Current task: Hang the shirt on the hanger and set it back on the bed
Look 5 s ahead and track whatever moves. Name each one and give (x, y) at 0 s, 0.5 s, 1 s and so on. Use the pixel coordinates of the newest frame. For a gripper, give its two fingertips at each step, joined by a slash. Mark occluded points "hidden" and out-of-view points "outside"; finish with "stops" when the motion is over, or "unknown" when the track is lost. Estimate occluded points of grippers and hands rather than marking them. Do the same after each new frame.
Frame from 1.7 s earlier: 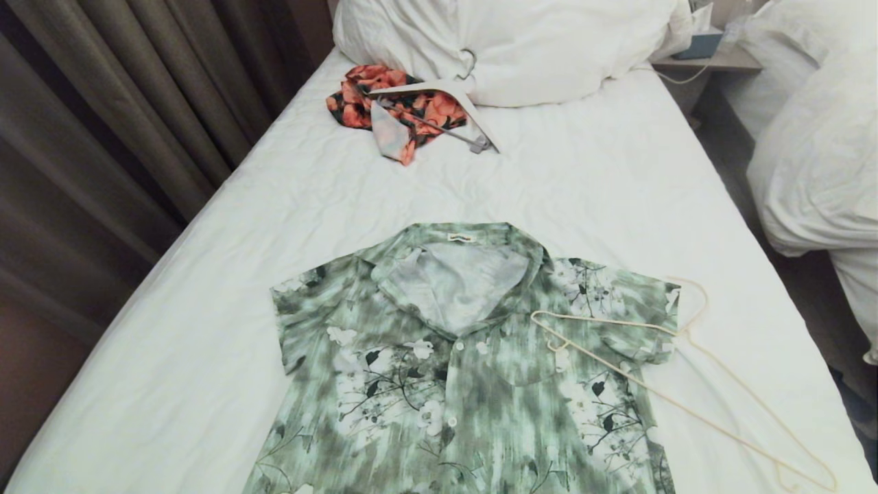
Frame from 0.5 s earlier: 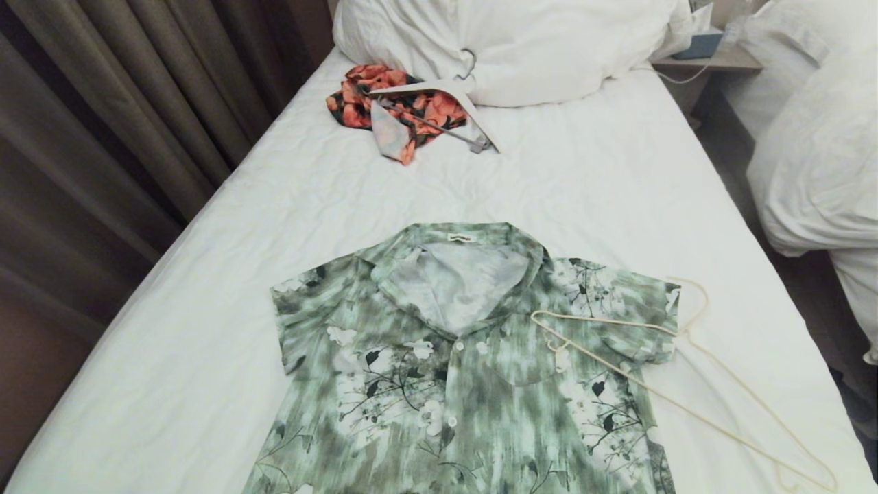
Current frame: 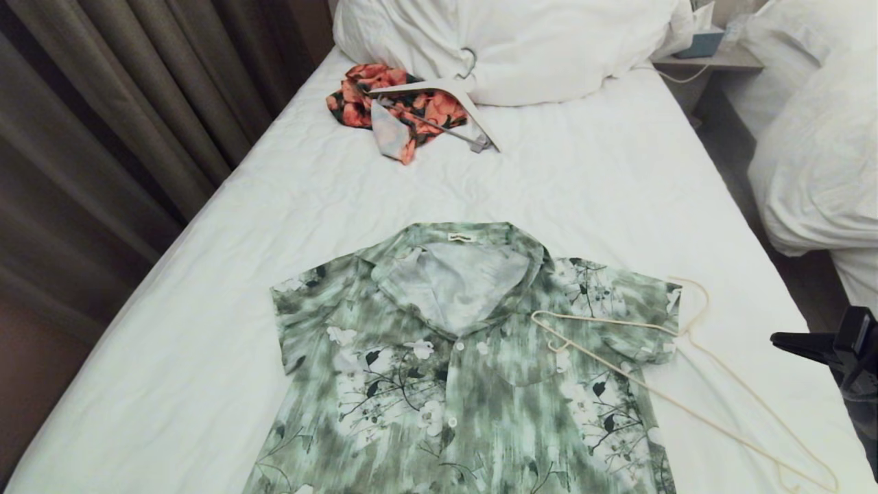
thin cream hanger: (690, 379) (690, 379) (690, 379) (690, 379) (689, 379) (692, 374) (698, 365) (704, 356) (696, 329) (696, 310) (708, 306)
robot's right gripper: (777, 342)/(778, 342) (768, 368)/(769, 369) (761, 376)/(766, 386) (746, 379)/(754, 395) (731, 372)/(736, 391) (704, 376)/(708, 387) (698, 381)/(699, 384) (722, 365)/(722, 365) (735, 349)/(735, 348) (734, 326)/(733, 324) (767, 343)/(766, 340)

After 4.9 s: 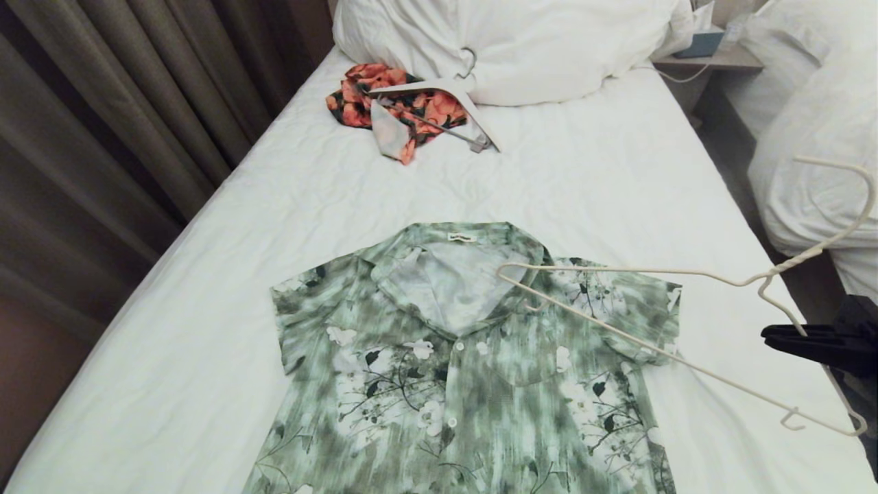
thin cream hanger: (708, 307) (712, 298) (716, 289) (715, 283) (701, 281) (693, 279) (688, 281) (684, 283) (681, 284) stops
robot's left gripper: outside outside (202, 440)/(204, 440) (319, 307)/(320, 307) (335, 287)/(353, 285) (351, 288)/(378, 281) (346, 285)/(379, 276) (355, 289)/(391, 281) (370, 291)/(406, 284) (382, 282)/(417, 275) (392, 284)/(416, 278)
robot's right gripper: (763, 340)/(762, 337) (787, 333)/(786, 330) (777, 318)/(776, 315) (767, 312)/(766, 310) (752, 305)/(751, 302) (747, 304)/(746, 301) (742, 304)/(742, 302) (738, 306)/(737, 304) (736, 307)/(735, 304) stops

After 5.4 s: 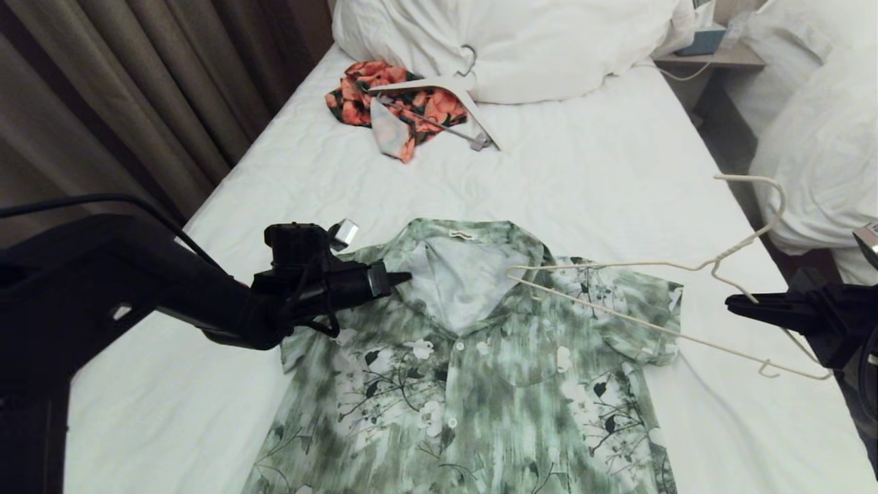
green floral shirt: (469, 376) (470, 374) (473, 374) (480, 376) (484, 378) (490, 382) (501, 387) (511, 390) (517, 391) stops
thin cream hanger: (674, 285) (659, 288) (643, 288) (626, 283) (622, 284) (621, 284) (611, 283) (600, 284) (590, 287) (581, 290) (575, 297)
robot's left gripper: (409, 279)/(410, 279) (407, 268)/(407, 268) (428, 243)/(428, 243) (487, 238)/(488, 238) (509, 250)/(511, 250) (533, 235)/(535, 235) (610, 275)/(612, 276) (673, 293)/(675, 294) (664, 280)/(666, 281) (701, 339)/(702, 340) (691, 347)/(727, 370)
robot's right gripper: (727, 307)/(726, 305) (718, 310)/(718, 308) (694, 306)/(693, 304) (669, 303)/(668, 300) (672, 300)/(670, 297) (667, 302)/(666, 300) (666, 301)/(664, 298) (651, 304)/(649, 301) (639, 308)/(638, 305) stops

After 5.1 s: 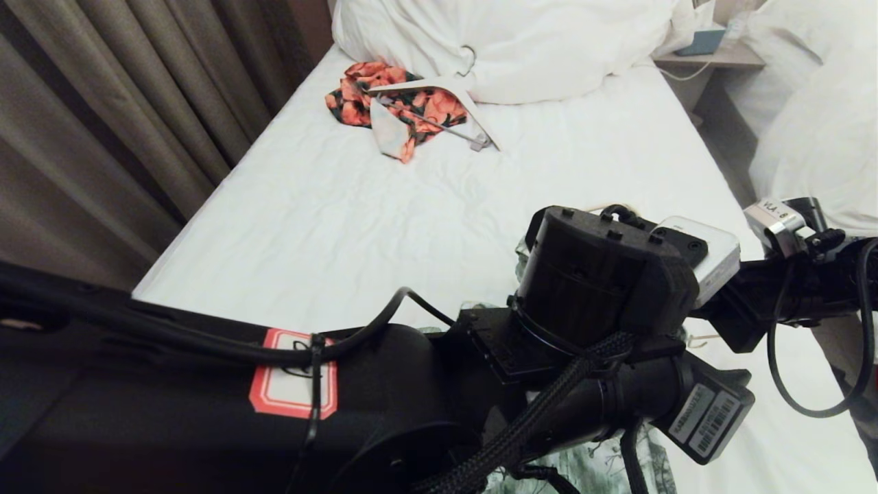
green floral shirt: (521, 392) (520, 395) (518, 395) (516, 395) (509, 397) stops
thin cream hanger: (573, 299) (570, 300) (566, 305) (563, 309) (551, 324) (542, 334) (540, 335) (542, 332) (536, 332) (521, 335) (508, 336)
robot's left gripper: (682, 342)/(737, 379) (642, 363)/(730, 432) (611, 417)/(669, 475) (474, 458)/(476, 460) (317, 380)/(318, 381) (355, 326)/(386, 363) (395, 317)/(452, 381) (441, 315)/(510, 389) (471, 329)/(530, 392) (501, 362)/(505, 367) (500, 365)/(504, 369)
robot's right gripper: (635, 305)/(634, 303) (635, 302)/(634, 300) (636, 299)/(634, 297) (625, 308)/(624, 305) (614, 320)/(612, 317) (603, 333)/(600, 329) (601, 329)/(599, 326) (604, 327)/(601, 323) (606, 325)/(603, 321) (608, 317)/(607, 316) (607, 313)/(606, 311)

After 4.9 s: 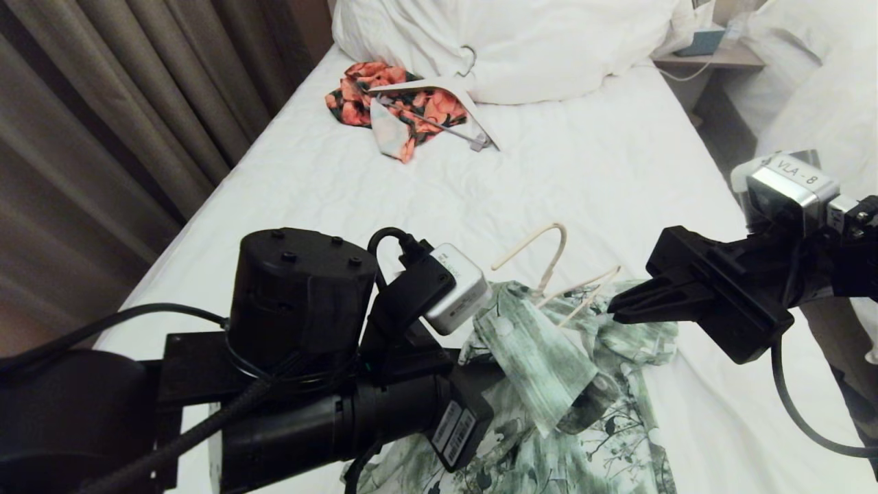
green floral shirt: (510, 401) (511, 395) (512, 379) (502, 351) (492, 341) (490, 339) (491, 338) (485, 329) (479, 322) stops
thin cream hanger: (508, 338) (509, 322) (508, 283) (503, 222) (492, 195) (494, 192) (497, 192) (485, 172) (475, 159) (471, 156) (471, 154)
robot's left gripper: (500, 365)/(504, 369) (502, 352)/(506, 356) (509, 313)/(513, 317) (498, 263)/(504, 267) (489, 231)/(495, 235) (495, 236)/(501, 238) (501, 234)/(507, 237) (488, 210)/(494, 212) (479, 199)/(485, 201) stops
robot's right gripper: (607, 314)/(606, 313) (646, 334)/(604, 283) (689, 262)/(659, 243) (696, 243)/(692, 242) (642, 253)/(643, 254) (606, 285)/(607, 285) (603, 308)/(610, 311) (570, 307)/(597, 321) (543, 289)/(576, 310) (532, 288)/(560, 307) (542, 285)/(542, 286)

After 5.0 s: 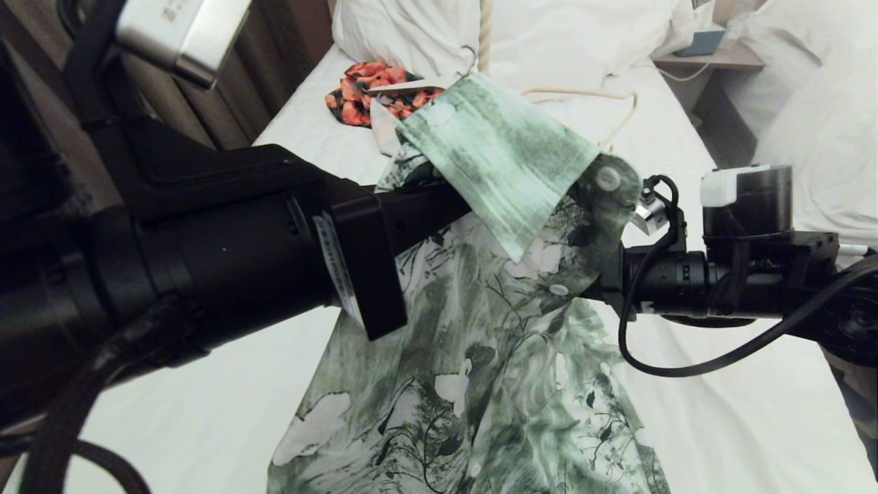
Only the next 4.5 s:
green floral shirt: (476, 318) (488, 335) (510, 359) (510, 363) (497, 349) (487, 338) (483, 333) stops
thin cream hanger: (471, 154) (491, 187) (521, 231) (522, 235) (507, 207) (494, 189) (486, 180) stops
robot's left gripper: (476, 196)/(482, 198) (493, 220)/(498, 223) (527, 267)/(532, 270) (528, 268)/(533, 271) (507, 234)/(512, 236) (493, 215)/(499, 217) (488, 210)/(493, 212) stops
robot's right gripper: (542, 285)/(542, 286) (584, 254)/(585, 255) (617, 243)/(618, 244) (607, 264)/(608, 265) (561, 255)/(585, 268) (546, 298)/(573, 298) (529, 299)/(557, 296) (507, 294)/(536, 290) (513, 288)/(514, 287) (519, 283)/(519, 283)

